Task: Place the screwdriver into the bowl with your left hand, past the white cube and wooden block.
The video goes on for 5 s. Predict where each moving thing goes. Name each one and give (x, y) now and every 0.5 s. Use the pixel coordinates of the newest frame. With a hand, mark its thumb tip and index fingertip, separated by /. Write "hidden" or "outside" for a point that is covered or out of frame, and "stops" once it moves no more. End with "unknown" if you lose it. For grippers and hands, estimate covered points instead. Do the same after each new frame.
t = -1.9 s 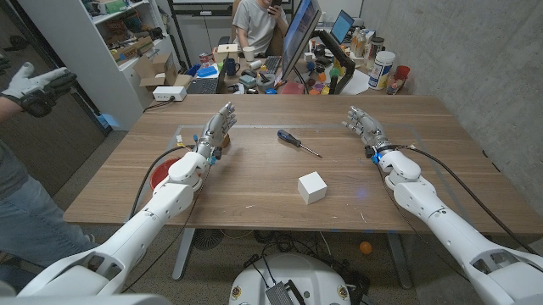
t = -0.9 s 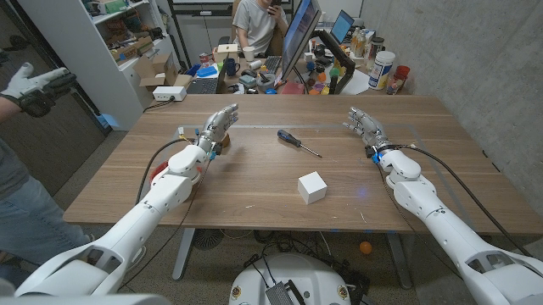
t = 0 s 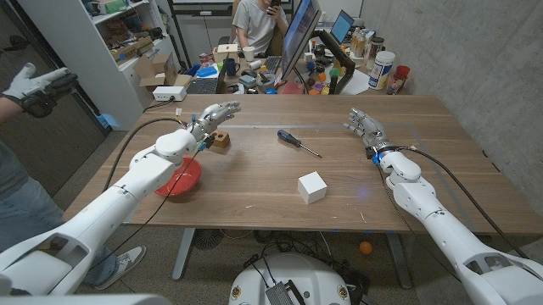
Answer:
left robot hand: (233, 116)/(239, 103) (237, 113)/(240, 103) (239, 117)/(243, 105) (240, 120)/(249, 107) (246, 123)/(257, 110) (253, 127)/(265, 113) (259, 130)/(273, 116) (266, 133)/(280, 119) (273, 137)/(286, 122) (276, 139)/(288, 125) (278, 141)/(291, 128)
right robot hand: (344, 125)/(351, 109) (344, 124)/(351, 108) (344, 121)/(352, 106) (345, 119)/(354, 103) (346, 116)/(355, 101) (347, 114)/(356, 99) (348, 112)/(357, 97) (349, 112)/(359, 98) (351, 113)/(360, 98) (353, 113)/(362, 98) (355, 114)/(365, 99)
gloved human hand on the right: (31, 64)/(68, 70) (29, 63)/(64, 68) (26, 59)/(63, 64) (25, 56)/(62, 61) (25, 55)/(63, 60) (26, 54)/(63, 59) (26, 53)/(64, 58) (28, 54)/(66, 59) (29, 55)/(67, 60) (31, 57)/(70, 62) (35, 60)/(73, 66)

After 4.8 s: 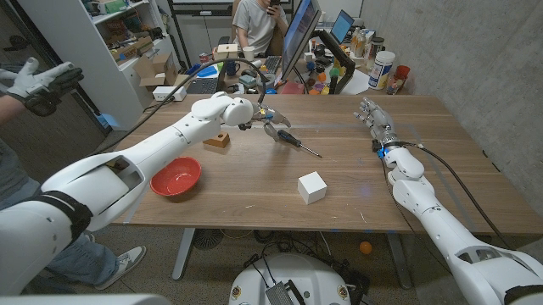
black and blue screwdriver: (296, 142) (296, 142) (296, 142) (296, 142) (296, 142) (296, 142) (297, 141) (298, 138) (297, 135) (296, 132) (291, 129)
left robot hand: (277, 141)/(290, 126) (280, 142)/(292, 130) (282, 143)/(293, 131) (283, 142)/(294, 132) (283, 142)/(294, 133) (283, 141)/(294, 134) (282, 141)/(292, 133) (282, 141)/(289, 132) (281, 140)/(287, 130) (280, 138)/(285, 128) (277, 137)/(279, 126)
right robot hand: (354, 113)/(364, 98) (356, 116)/(366, 101) (358, 119)/(367, 105) (359, 119)/(369, 106) (362, 116)/(372, 103) (366, 113)/(376, 99) (365, 113)/(376, 99) (365, 113)/(376, 100) (363, 113)/(375, 99) (362, 111)/(373, 98) (361, 109)/(372, 95)
gloved human hand on the right: (33, 58)/(71, 64) (38, 63)/(75, 69) (43, 65)/(81, 72) (49, 66)/(85, 74) (47, 64)/(84, 70) (44, 61)/(83, 67) (45, 62)/(83, 68) (43, 62)/(81, 67) (39, 60)/(77, 65) (31, 57)/(71, 61) (20, 53)/(59, 57)

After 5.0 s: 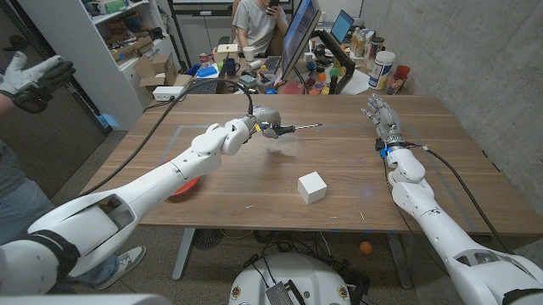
black and blue screwdriver: (291, 129) (280, 129) (270, 130) (257, 136) (246, 141) (235, 146) (224, 152) (212, 153) (199, 155) (190, 157) (184, 157)
left robot hand: (277, 137)/(279, 126) (265, 138)/(267, 126) (255, 140)/(257, 128) (240, 145)/(243, 133) (228, 151)/(232, 138) (217, 156)/(222, 144) (206, 162)/(211, 150) (192, 163)/(197, 151) (179, 166)/(183, 153) (171, 169)/(174, 155) (165, 170)/(167, 156)
right robot hand: (361, 109)/(372, 95) (357, 108)/(368, 93) (354, 106)/(365, 91) (353, 104)/(364, 89) (349, 104)/(359, 89) (346, 103)/(357, 88) (344, 103)/(354, 87) (342, 103)/(353, 88) (341, 103)/(351, 89) stops
gloved human hand on the right: (20, 53)/(59, 57) (10, 50)/(52, 54) (3, 47)/(46, 51) (1, 47)/(42, 50) (0, 47)/(39, 47) (0, 48)/(37, 48) (0, 49)/(35, 48) (0, 49)/(34, 47) (0, 49)/(33, 48) (0, 50)/(34, 50) (0, 52)/(35, 52)

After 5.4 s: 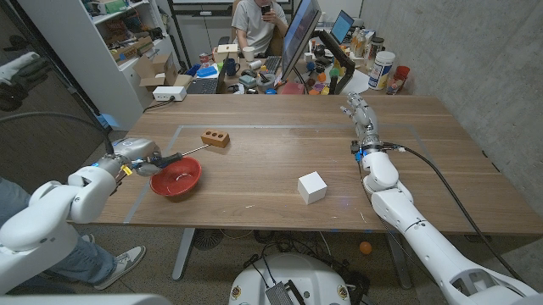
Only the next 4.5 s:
black and blue screwdriver: (178, 157) (186, 160) (188, 164) (187, 168) (187, 171) (187, 173) (185, 171) stops
left robot hand: (160, 171)/(161, 157) (168, 174)/(168, 160) (170, 178)/(170, 165) (168, 182)/(169, 169) (169, 185)/(169, 172) (172, 185)/(170, 173) (175, 182)/(170, 172) (179, 177)/(168, 169) (174, 158)/(165, 150) (175, 112)/(167, 108)
right robot hand: (341, 107)/(350, 93) (344, 109)/(353, 95) (344, 110)/(354, 96) (343, 113)/(353, 97) (342, 116)/(351, 101) (341, 118)/(350, 103) (342, 118)/(350, 103) (342, 119)/(350, 103) (342, 114)/(351, 98) (340, 106)/(350, 91)
gloved human hand on the right: (0, 53)/(36, 54) (0, 55)/(37, 55) (0, 56)/(39, 57) (1, 57)/(41, 60) (3, 59)/(44, 64) (3, 59)/(45, 63) (3, 59)/(45, 63) (3, 57)/(45, 60) (0, 51)/(29, 50) (0, 44)/(12, 42)

